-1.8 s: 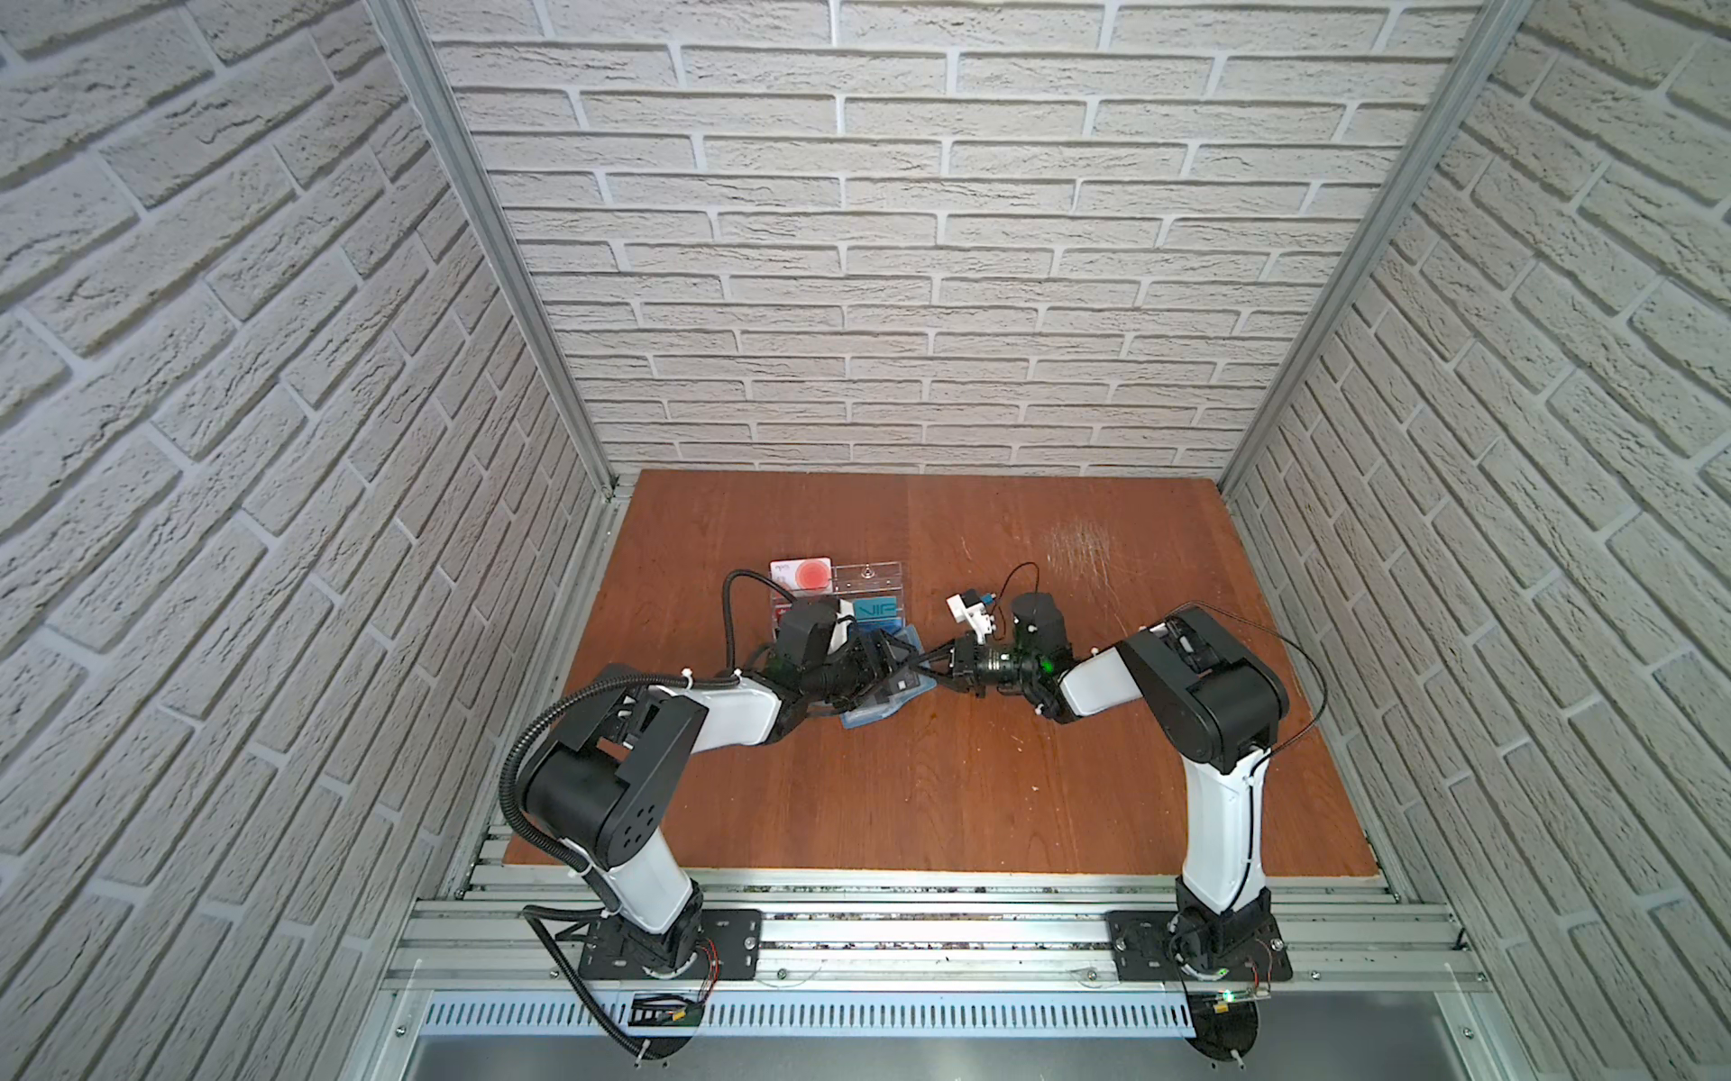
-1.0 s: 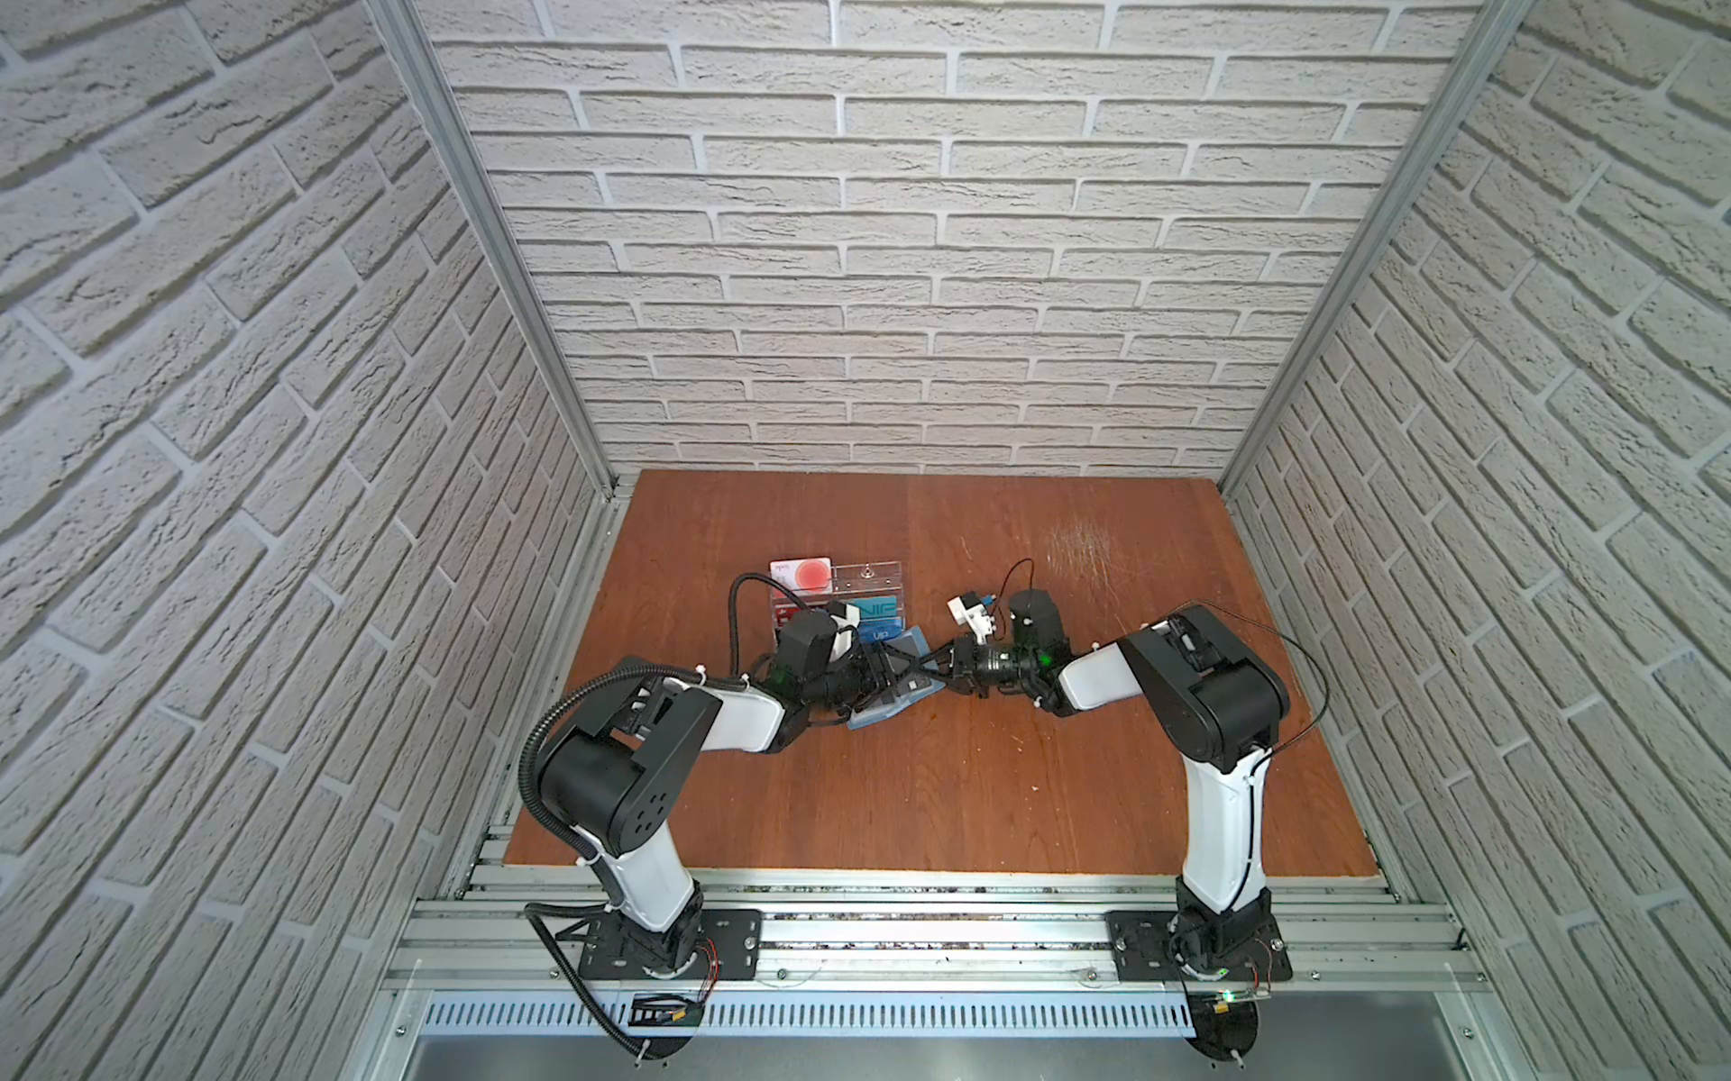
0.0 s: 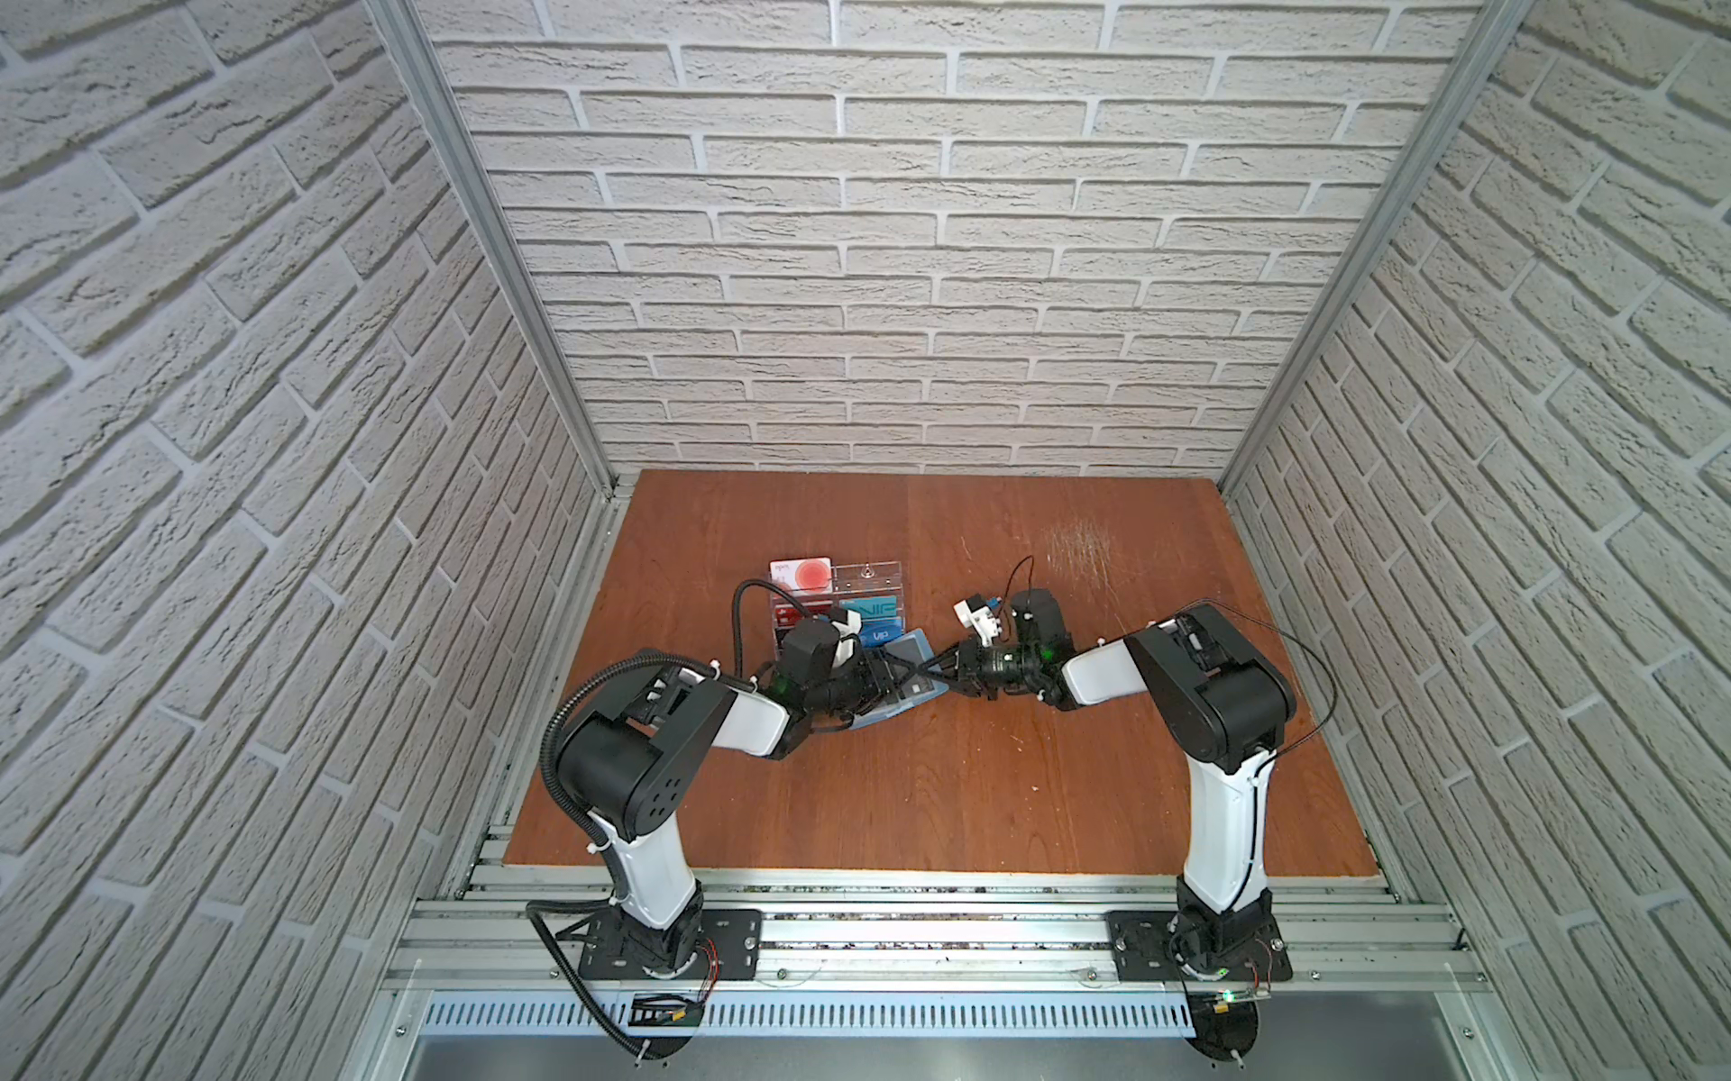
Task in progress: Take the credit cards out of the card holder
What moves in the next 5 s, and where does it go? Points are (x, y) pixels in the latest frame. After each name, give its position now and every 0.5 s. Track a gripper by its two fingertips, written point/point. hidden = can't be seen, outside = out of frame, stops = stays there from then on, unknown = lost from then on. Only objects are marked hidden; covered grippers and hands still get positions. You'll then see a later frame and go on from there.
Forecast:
black credit card: (909, 668) (909, 668) (906, 668) (903, 668) (898, 668) (883, 670) (868, 673) (841, 605) (822, 579) (815, 613) (809, 640)
robot's left gripper: (903, 683)/(918, 670) (905, 679)/(913, 673) (905, 677)/(910, 674) (905, 674)/(907, 673) (900, 673)/(901, 673) (890, 678)/(890, 678) (869, 682)/(869, 682) (845, 646)/(845, 646) (816, 585)/(816, 585) (804, 639)/(804, 639) (796, 635)/(796, 635)
robot's right gripper: (919, 667)/(923, 671) (919, 666)/(923, 670) (919, 666)/(923, 670) (920, 666)/(923, 670) (920, 666)/(923, 670) (920, 665)/(923, 669) (922, 662)/(928, 668) (924, 643)/(943, 657) (905, 653)/(944, 643) stops

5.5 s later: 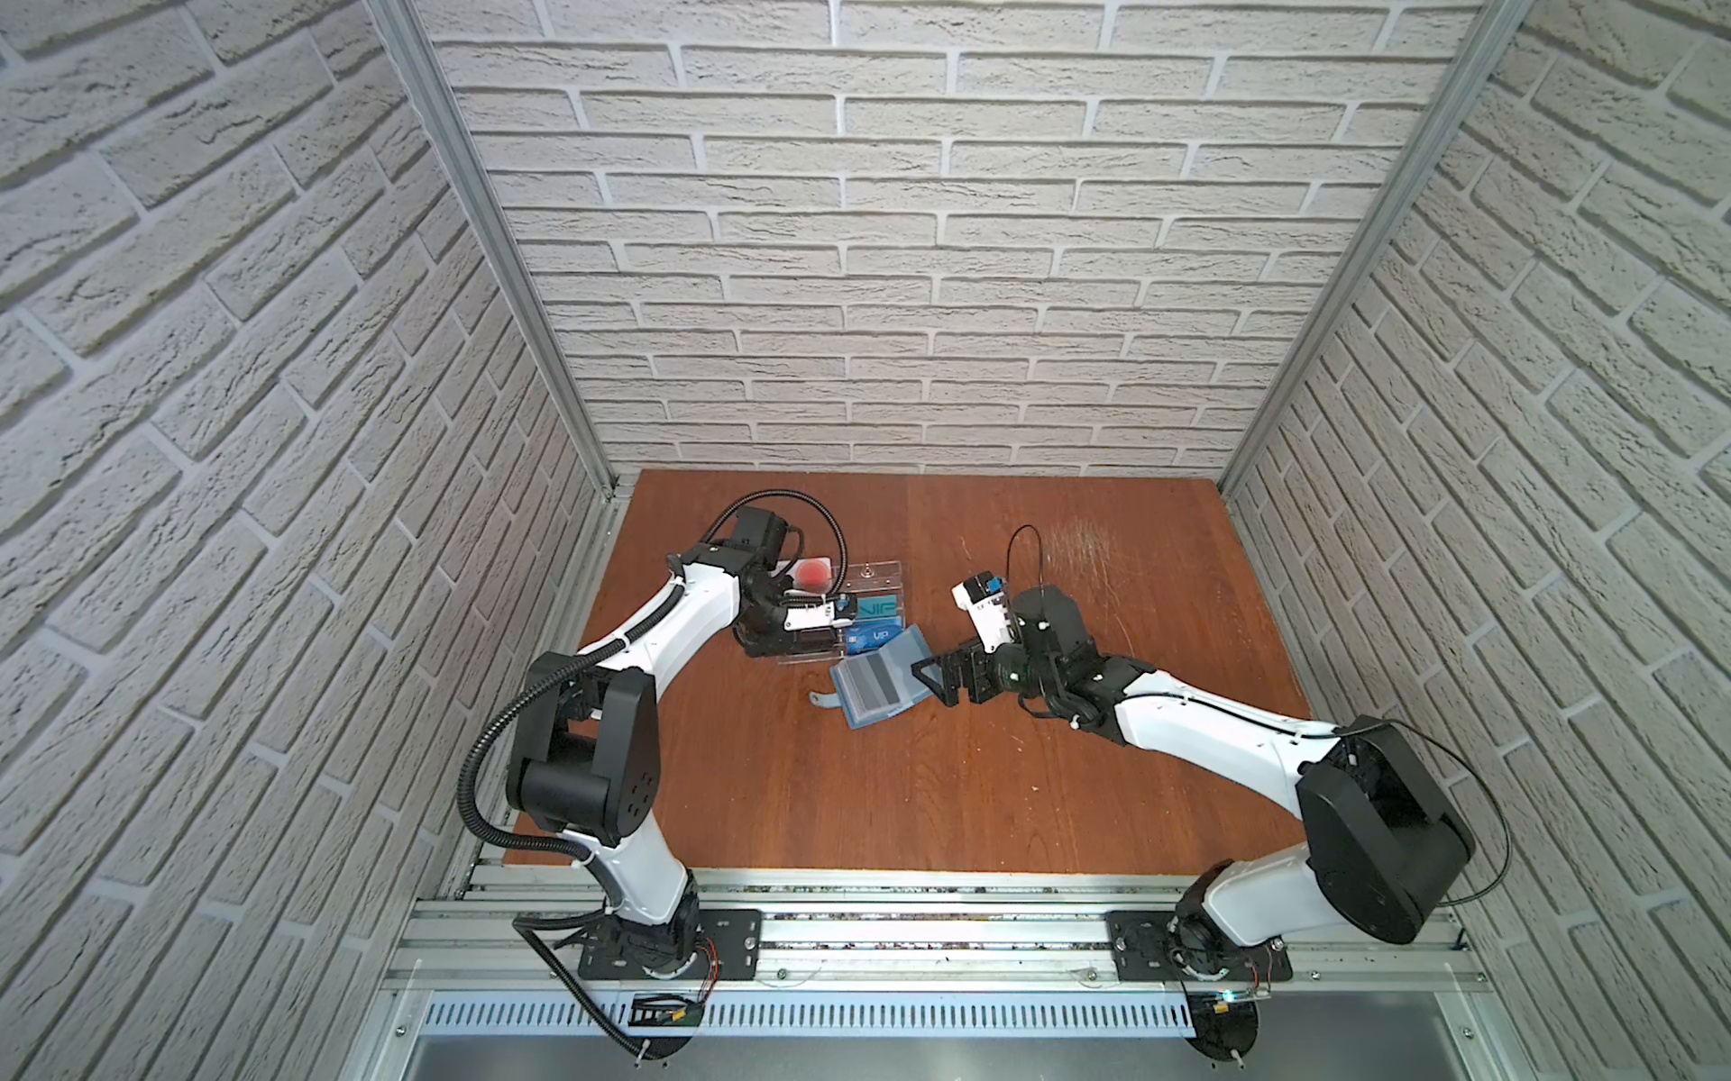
robot's left gripper: (798, 633)/(798, 633) (797, 638)/(797, 638) (799, 636)/(799, 636) (803, 630)/(804, 634) (805, 615)/(806, 620) (775, 551)/(815, 605) (778, 570)/(841, 597) (812, 630)/(871, 634) (798, 656)/(852, 642) (788, 667)/(844, 652) (766, 669)/(823, 653)
robot's right gripper: (914, 664)/(958, 645) (912, 665)/(956, 645) (912, 667)/(954, 648) (911, 667)/(953, 648) (911, 668)/(953, 648) (920, 661)/(966, 643) (928, 653)/(977, 641) (910, 677)/(957, 662) (884, 692)/(930, 673) (865, 698)/(913, 671) (864, 701)/(914, 673)

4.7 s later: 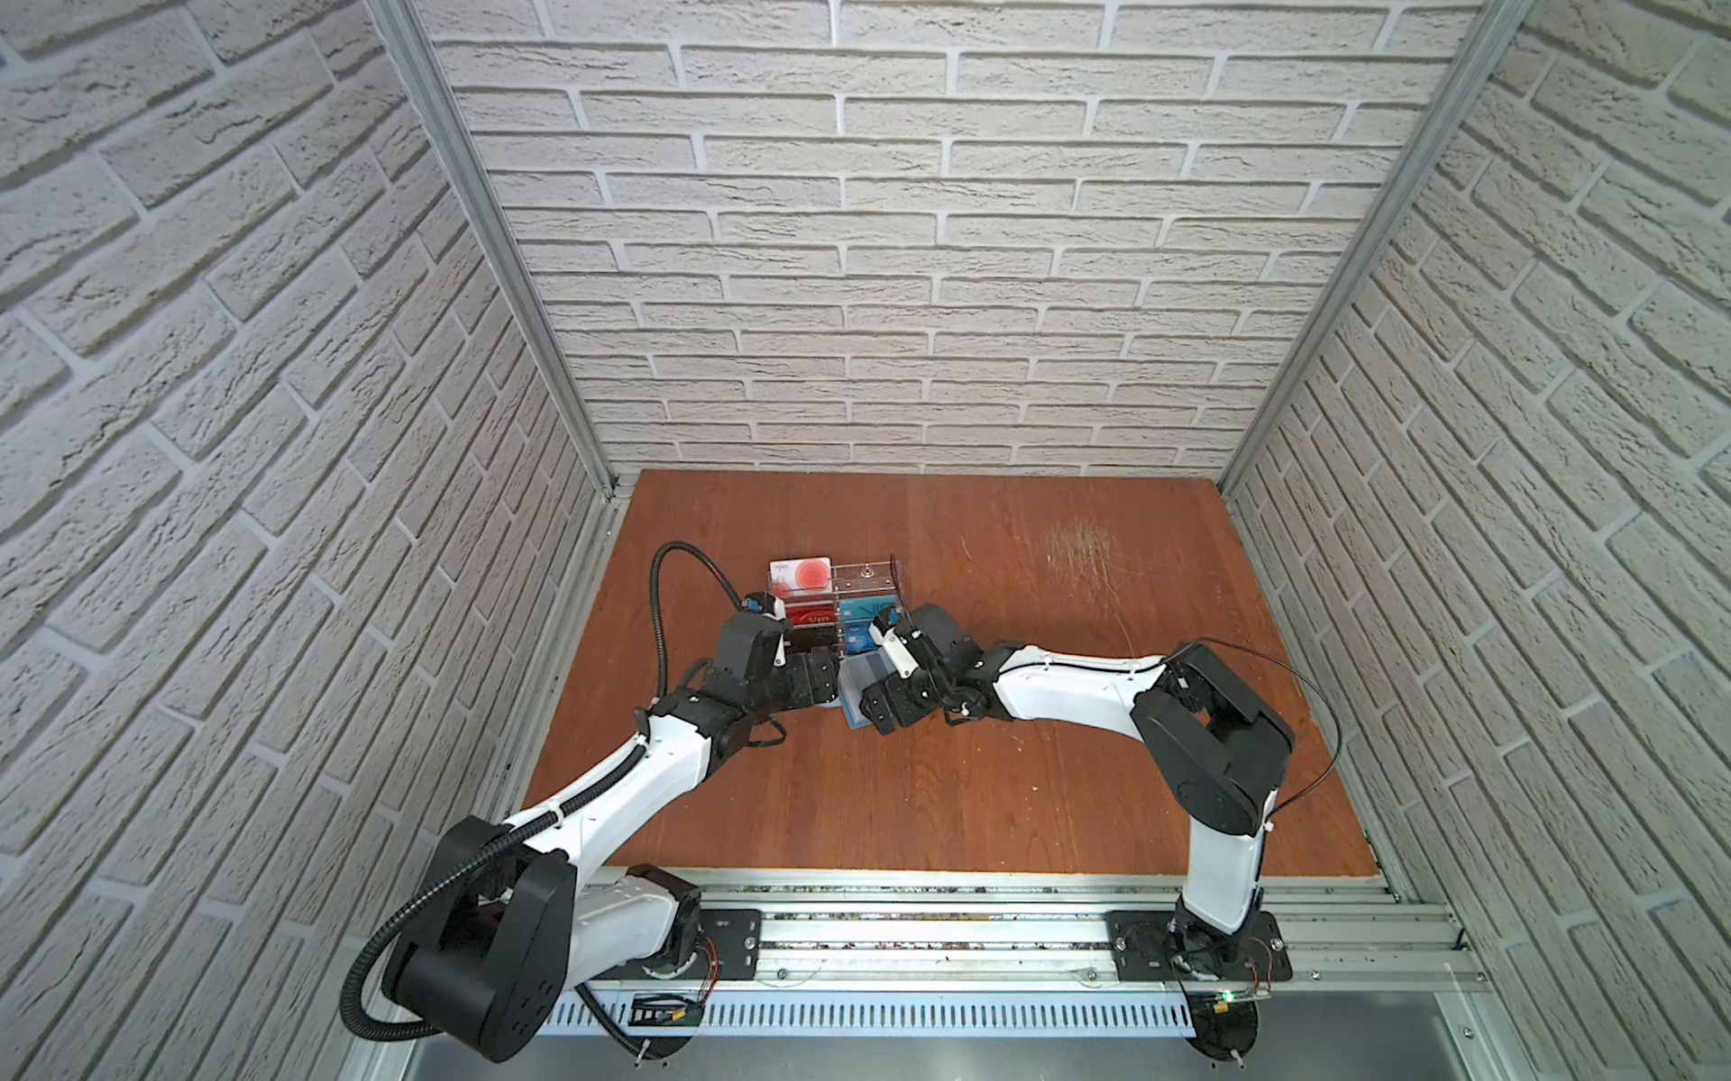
blue-grey card holder: (882, 686) (882, 686) (882, 684) (906, 675) (931, 667) stops
robot's left gripper: (779, 674)/(836, 659) (757, 674)/(810, 652) (764, 678)/(813, 654) (804, 669)/(854, 656) (854, 655)/(906, 649) (859, 663)/(909, 648) (864, 664)/(905, 635) (869, 666)/(901, 627) (873, 681)/(903, 640) stops
robot's right gripper: (861, 705)/(910, 676) (866, 697)/(917, 668) (882, 683)/(933, 659) (921, 674)/(932, 670) (961, 661)/(963, 661) (954, 657)/(984, 650) (934, 664)/(968, 647) (914, 682)/(945, 666) stops

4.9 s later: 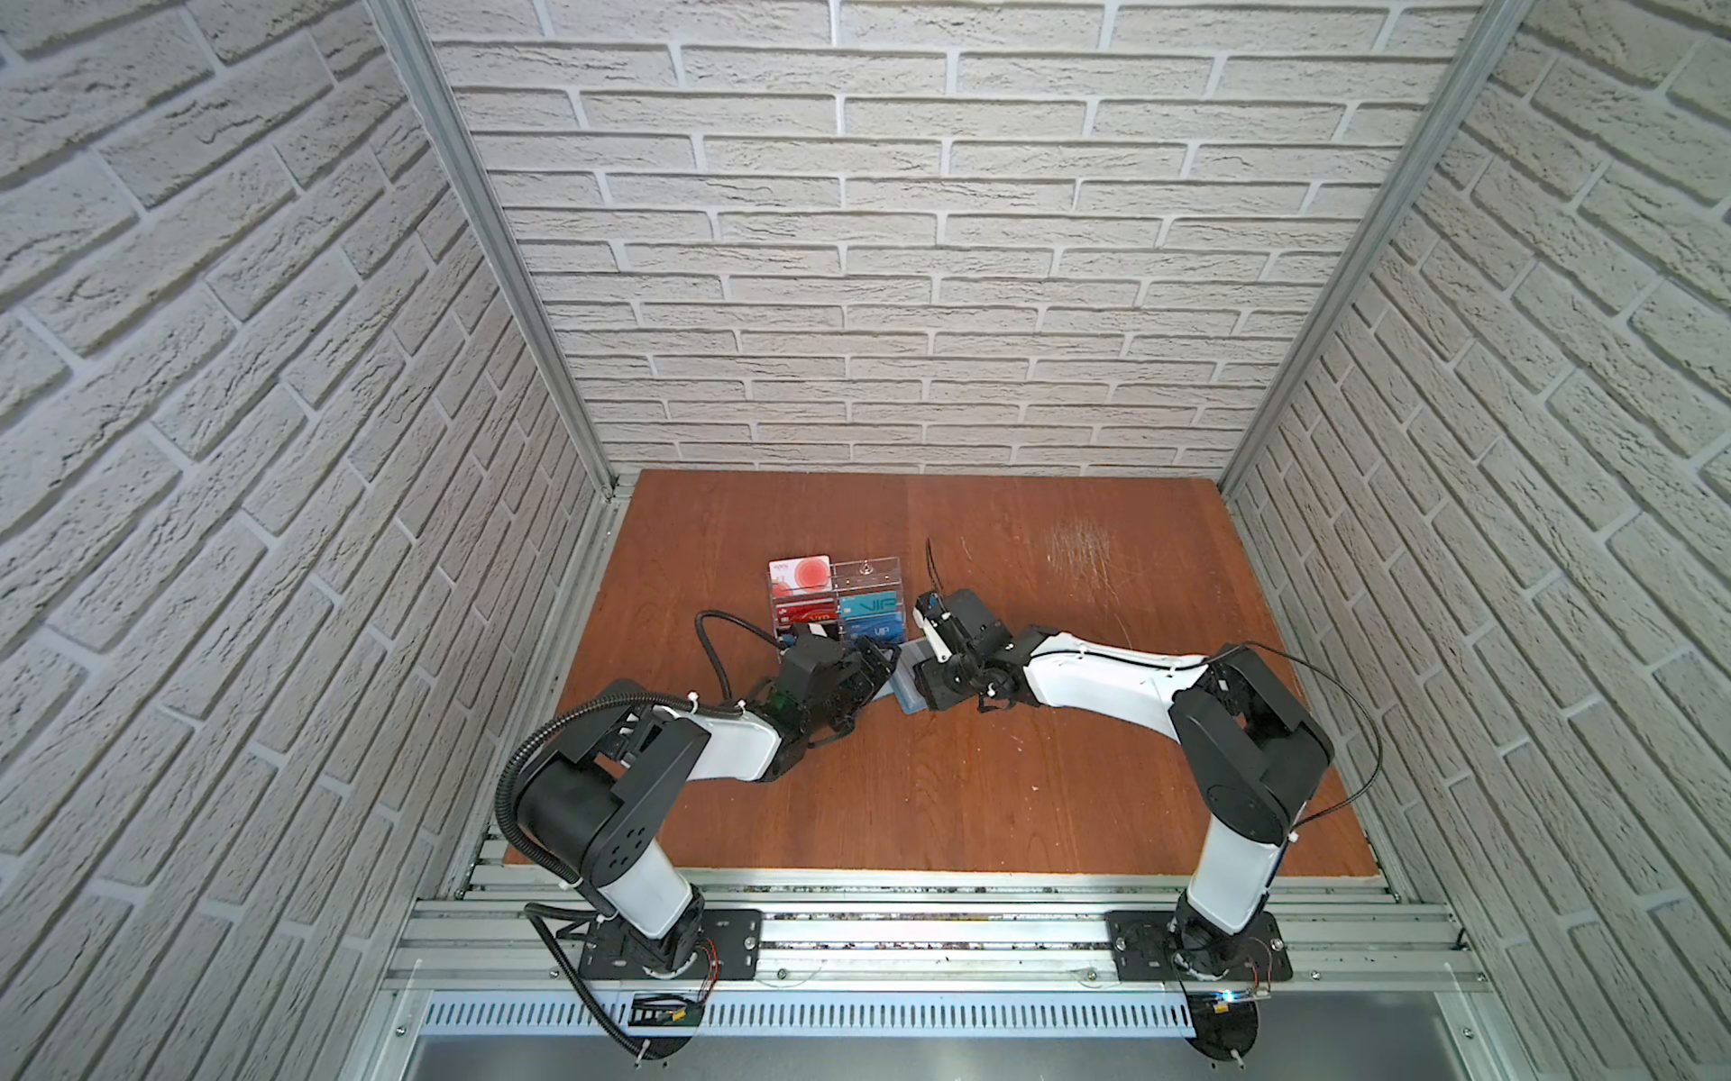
robot's left gripper: (867, 691)/(896, 649) (866, 692)/(895, 650) (866, 693)/(894, 650) (865, 692)/(895, 651) (864, 693)/(895, 653) (852, 690)/(895, 658) (848, 671)/(901, 649) (798, 659)/(857, 639) (799, 662)/(849, 635) (837, 677)/(882, 646) (844, 680)/(887, 647)
robot's right gripper: (917, 680)/(949, 666) (925, 674)/(957, 660) (941, 660)/(975, 647) (957, 657)/(988, 648) (956, 657)/(984, 650) (959, 661)/(983, 658) (942, 661)/(954, 660) (934, 664)/(940, 663) (910, 680)/(920, 676) stops

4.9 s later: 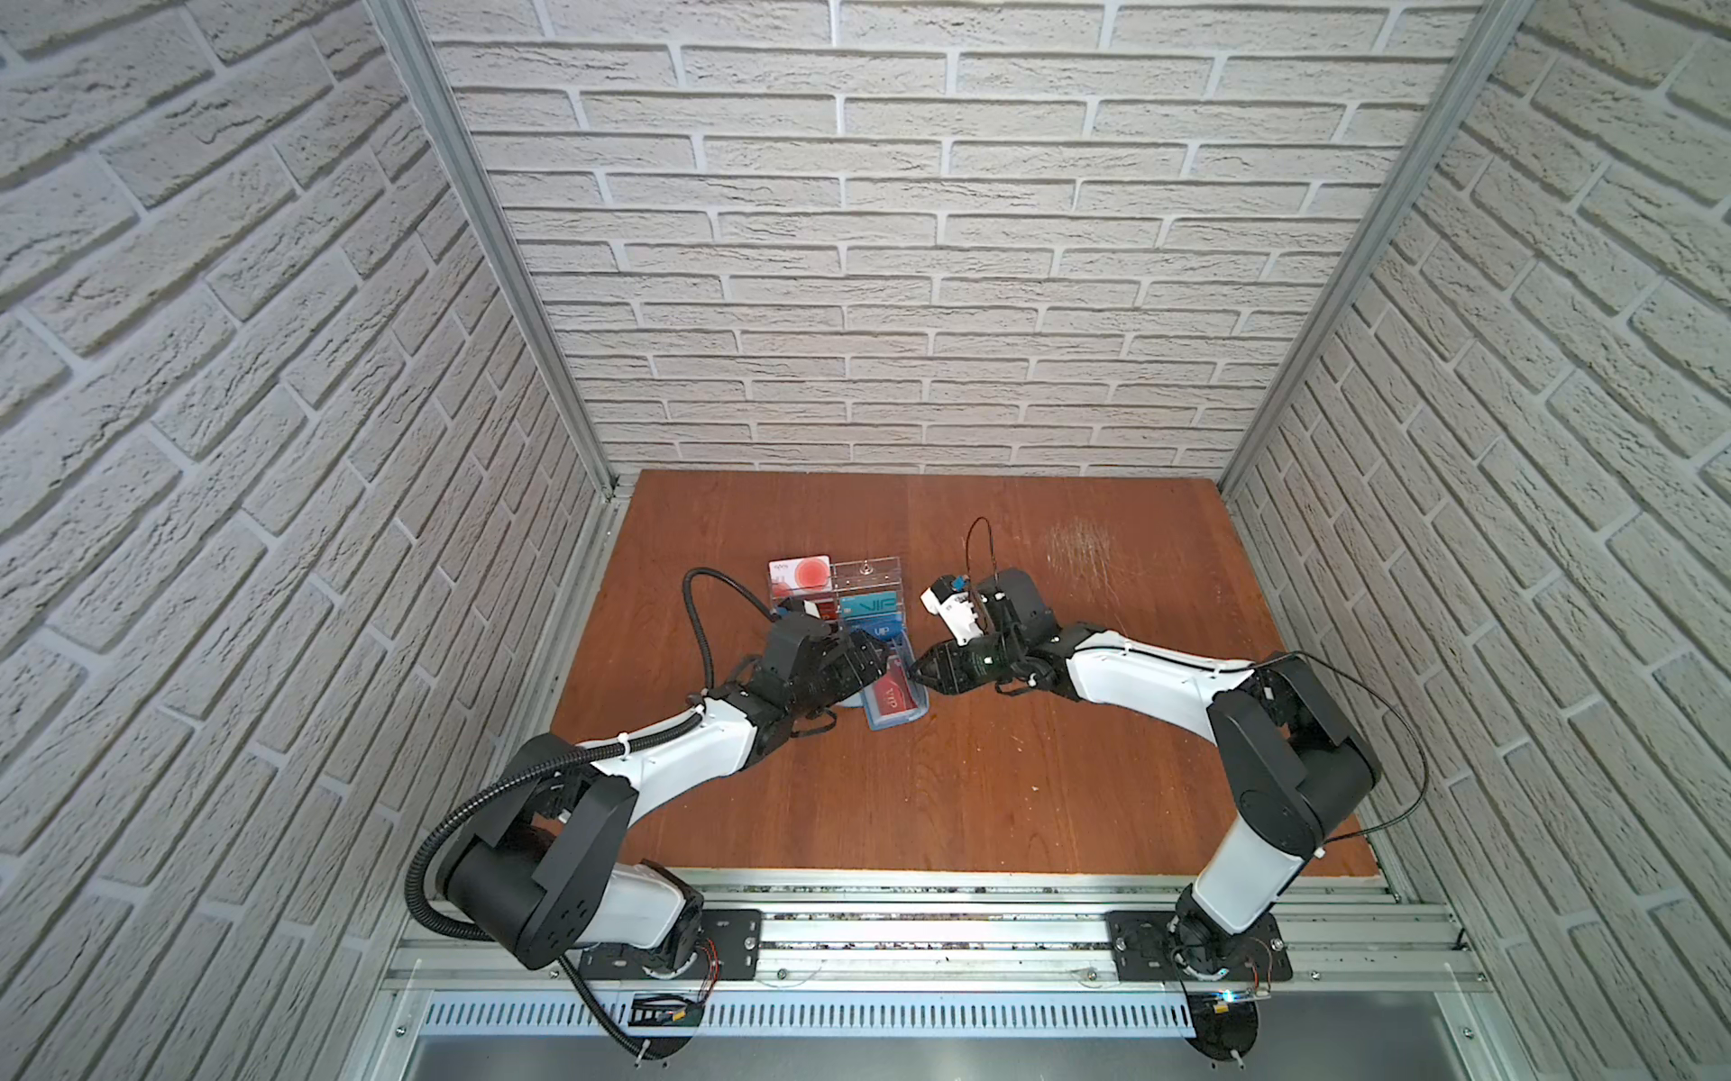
robot's left gripper: (843, 680)/(887, 647) (853, 676)/(894, 642) (876, 659)/(912, 622) (887, 665)/(922, 626) (907, 649)/(940, 610) (917, 642)/(950, 602) (921, 632)/(954, 592) (918, 630)/(949, 589) (908, 643)/(938, 601) (891, 663)/(921, 621) (883, 671)/(911, 630)
robot's right gripper: (907, 671)/(918, 667) (912, 675)/(922, 672) (915, 672)/(926, 668) (924, 661)/(944, 656) (932, 661)/(960, 656) (960, 648)/(1002, 649) (950, 648)/(990, 648) (934, 664)/(971, 664) (936, 670)/(960, 671) (955, 674)/(972, 675) (942, 681)/(957, 677)

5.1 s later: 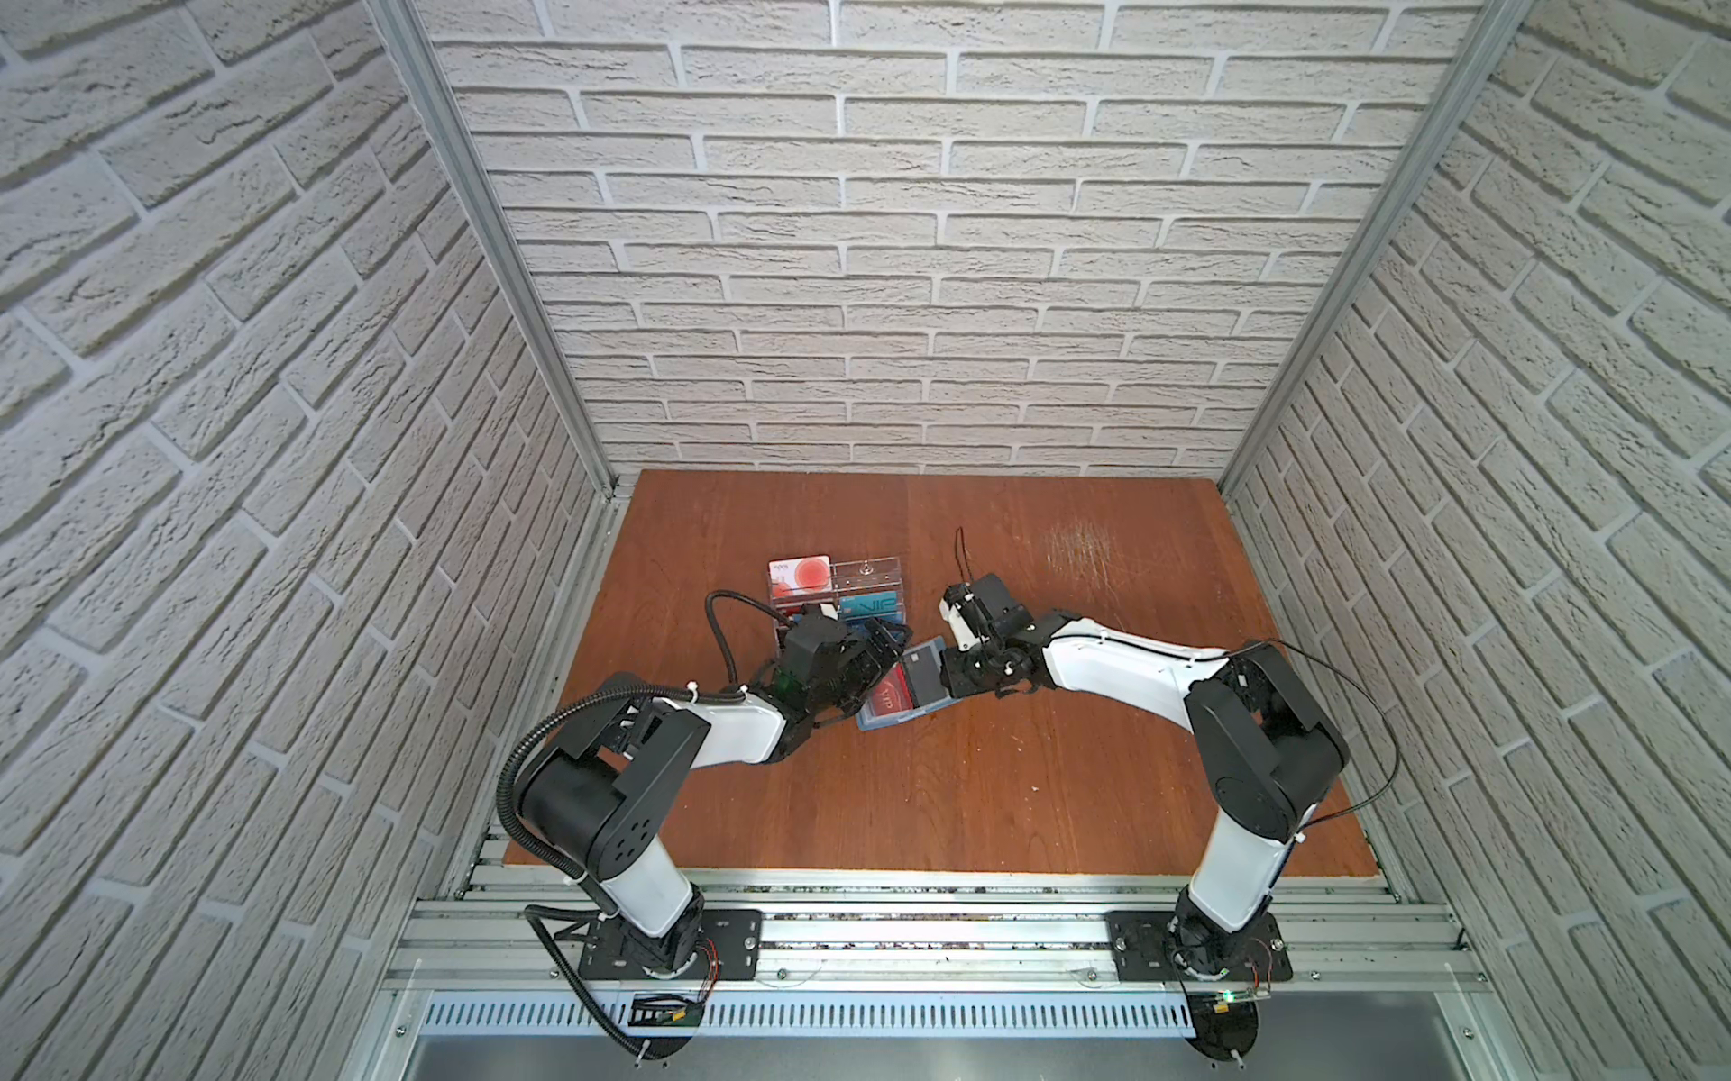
robot's left gripper: (880, 673)/(908, 631) (878, 674)/(905, 632) (877, 675)/(903, 632) (877, 675)/(902, 633) (877, 675)/(900, 633) (876, 676)/(898, 634) (873, 679)/(899, 638) (842, 696)/(870, 653) stops
robot's right gripper: (941, 676)/(956, 673) (938, 664)/(952, 661) (917, 683)/(929, 680) (924, 681)/(936, 680) (911, 680)/(922, 680) stops

